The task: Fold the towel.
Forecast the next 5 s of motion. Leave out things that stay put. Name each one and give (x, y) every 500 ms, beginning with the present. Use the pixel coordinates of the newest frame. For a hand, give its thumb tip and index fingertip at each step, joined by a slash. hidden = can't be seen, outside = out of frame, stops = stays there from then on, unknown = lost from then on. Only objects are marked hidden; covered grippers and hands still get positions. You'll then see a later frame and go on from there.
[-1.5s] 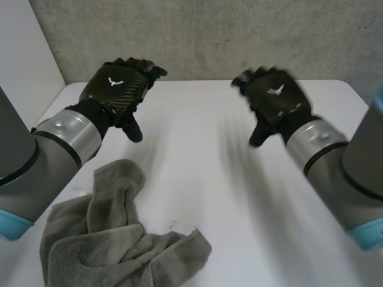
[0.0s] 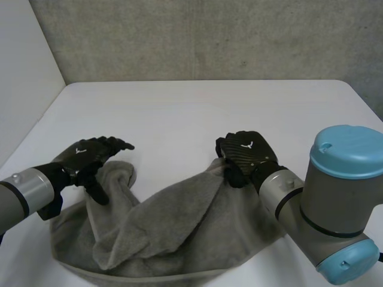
gray towel: (165, 227) (183, 220) (181, 180) (172, 39) (191, 160) (189, 163) (187, 163) (184, 161) (190, 162) (194, 163) (194, 164)
left robot hand: (104, 202)/(132, 148) (100, 221)/(132, 175) (104, 173)/(117, 152) (86, 47)/(89, 36) (113, 176)/(121, 163) (99, 173)/(109, 152) (92, 182)/(105, 156) (90, 200)/(107, 170) (104, 210)/(123, 181) (115, 223)/(135, 195) (118, 225)/(135, 203)
right robot hand: (231, 178)/(220, 157) (263, 169)/(253, 148) (272, 139)/(264, 121) (296, 43)/(292, 30) (272, 177)/(261, 158) (268, 161)/(257, 133) (259, 152)/(248, 126) (245, 147)/(237, 131) (263, 140)/(257, 129) (278, 143)/(273, 132) (276, 148)/(272, 136)

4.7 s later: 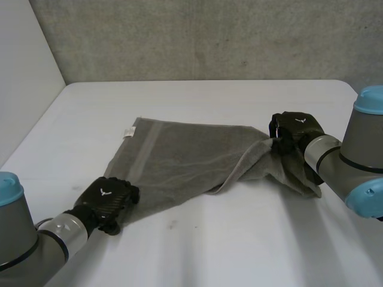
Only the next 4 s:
gray towel: (194, 164) (194, 164) (199, 165) (204, 166) (203, 136) (200, 132) (204, 174) (209, 125) (209, 45)
left robot hand: (116, 230)/(135, 202) (120, 222)/(135, 204) (113, 201)/(126, 185) (107, 179)/(117, 165) (99, 141)/(107, 128) (93, 150)/(101, 138) (99, 197)/(108, 185) (97, 116)/(103, 104) (78, 25)/(83, 10)
right robot hand: (277, 148)/(273, 136) (276, 148)/(272, 136) (278, 148)/(272, 135) (280, 149)/(273, 134) (289, 128)/(282, 110) (304, 141)/(295, 123) (313, 185)/(302, 172) (327, 113)/(320, 100) (349, 22)/(347, 7)

